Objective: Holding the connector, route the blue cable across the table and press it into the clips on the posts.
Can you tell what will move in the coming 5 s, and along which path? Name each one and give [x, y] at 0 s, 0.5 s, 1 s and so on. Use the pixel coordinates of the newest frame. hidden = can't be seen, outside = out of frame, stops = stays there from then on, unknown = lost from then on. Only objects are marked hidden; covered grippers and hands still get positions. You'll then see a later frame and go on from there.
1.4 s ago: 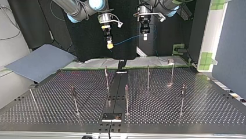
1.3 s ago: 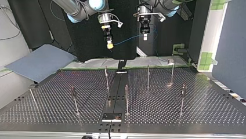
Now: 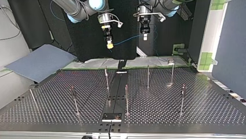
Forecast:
blue cable with connector: [141, 36] [141, 36] [141, 36] [141, 36] [141, 36] [143, 36] [145, 36] [146, 38] [150, 40] [156, 43] [162, 47]
robot's left gripper: [145, 39] [145, 39] [145, 39] [145, 39] [145, 39] [148, 39] [151, 39] [149, 41] [157, 45] [168, 47] [171, 51]
robot's right gripper: [111, 46] [111, 46] [111, 46] [111, 46] [111, 46] [112, 47] [111, 45] [113, 46] [116, 53] [121, 59] [129, 60]

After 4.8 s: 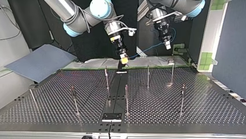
blue cable with connector: [160, 44] [165, 52] [171, 60] [176, 67] [177, 72] [178, 76] [179, 79] [180, 81] [180, 83] [180, 84] [180, 86]
robot's left gripper: [169, 48] [175, 55] [182, 61] [191, 71] [193, 76] [194, 81] [197, 86] [202, 90] [204, 96] [201, 102] [204, 103]
robot's right gripper: [125, 60] [132, 63] [137, 66] [141, 71] [145, 77] [151, 83] [155, 87] [153, 85] [154, 87] [152, 89] [148, 91]

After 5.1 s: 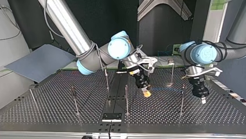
blue cable with connector: [180, 86] [178, 85] [177, 84] [176, 84] [175, 84] [175, 84] [175, 84] [174, 85] [173, 84] [172, 81] [171, 75]
robot's left gripper: [204, 103] [204, 99] [195, 88] [192, 80] [186, 79] [175, 83] [172, 93] [167, 98] [167, 95] [167, 88] [170, 82]
robot's right gripper: [148, 91] [148, 93] [147, 93] [146, 93] [143, 94] [143, 95] [143, 95] [143, 95] [143, 95] [142, 88] [140, 81]

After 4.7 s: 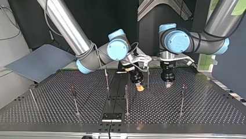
blue cable with connector: [172, 79] [170, 73] [169, 66] [169, 63] [167, 65] [166, 68] [165, 71] [165, 71] [165, 72] [166, 71] [167, 68]
robot's left gripper: [169, 86] [167, 78] [164, 67] [162, 62] [158, 69] [159, 71] [160, 77] [161, 81] [160, 77] [161, 74] [164, 71]
robot's right gripper: [141, 85] [140, 80] [139, 72] [136, 63] [135, 66] [132, 67] [128, 71] [124, 73] stops

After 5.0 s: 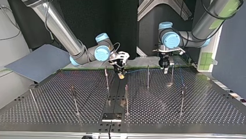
blue cable with connector: [167, 68] [168, 63] [168, 63] [168, 62] [168, 61] [168, 61] [168, 62] [167, 63] [167, 64] [167, 66] [166, 67]
robot's left gripper: [164, 71] [170, 64] [167, 66] [160, 66] [144, 61] [133, 59] [128, 63] [139, 67] [138, 69] [137, 71] [137, 75]

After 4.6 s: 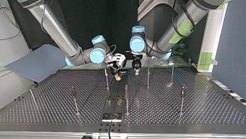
blue cable with connector: [166, 66] [166, 67] [166, 67] [166, 67] [165, 66] [164, 66] [160, 69] [159, 71] [159, 74] [159, 77] [159, 79]
robot's left gripper: [136, 72] [137, 75] [139, 75] [138, 76] [139, 75] [138, 76] [137, 79] [136, 84] [138, 87] [140, 92] [139, 97]
robot's right gripper: [119, 76] [119, 76] [119, 76] [118, 77] [115, 80] [111, 80] [104, 84] [100, 83] [102, 84] [103, 88] [104, 89]

